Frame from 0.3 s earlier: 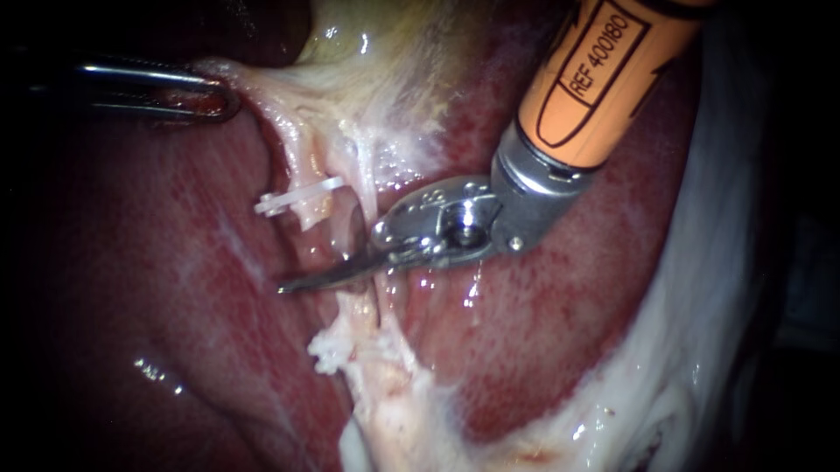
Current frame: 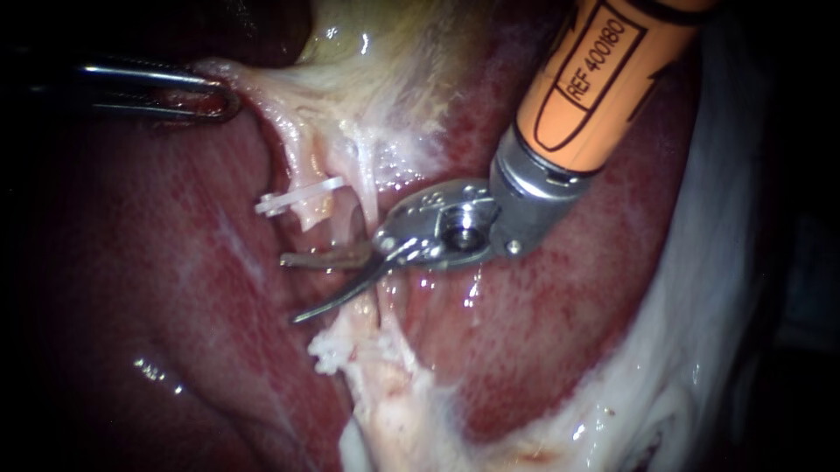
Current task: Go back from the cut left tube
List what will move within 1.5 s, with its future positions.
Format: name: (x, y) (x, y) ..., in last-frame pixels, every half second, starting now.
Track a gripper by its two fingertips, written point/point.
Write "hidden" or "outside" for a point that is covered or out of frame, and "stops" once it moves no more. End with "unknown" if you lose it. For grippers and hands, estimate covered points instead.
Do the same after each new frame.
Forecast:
gallbladder with clipped duct: (366, 87) (366, 87) (367, 89) (386, 97)
left gripper: (238, 94)/(234, 113) (238, 94)/(234, 113) (240, 98)/(236, 117) (285, 122)/(280, 139)
right gripper: (281, 261)/(291, 320) (385, 266)/(391, 341) (528, 205)/(533, 288) (539, 202)/(535, 286)

